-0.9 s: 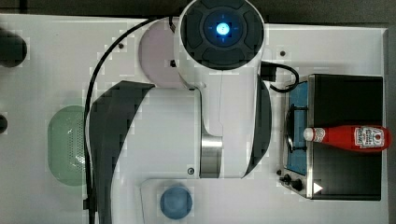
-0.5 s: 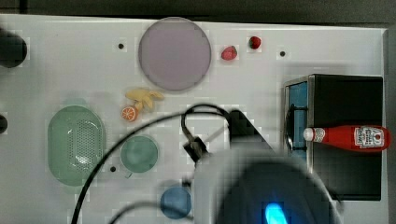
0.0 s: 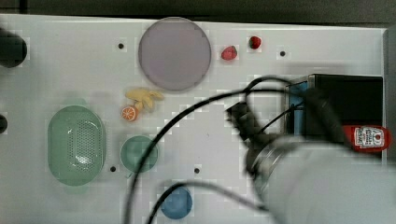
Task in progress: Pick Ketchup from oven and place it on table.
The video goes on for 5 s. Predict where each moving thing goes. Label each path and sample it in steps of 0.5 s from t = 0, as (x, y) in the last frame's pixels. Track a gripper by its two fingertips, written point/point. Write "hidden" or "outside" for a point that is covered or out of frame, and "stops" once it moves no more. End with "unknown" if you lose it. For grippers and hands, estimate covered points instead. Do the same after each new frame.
gripper: (269, 167)/(244, 122) (326, 160)/(317, 121) (375, 144)/(374, 108) (360, 154)/(361, 123) (362, 149)/(364, 120) (359, 144)/(360, 122) (320, 114)/(314, 88) (181, 99)/(164, 80) (209, 126)/(195, 109) (222, 140)/(212, 125) (214, 140)/(198, 120)

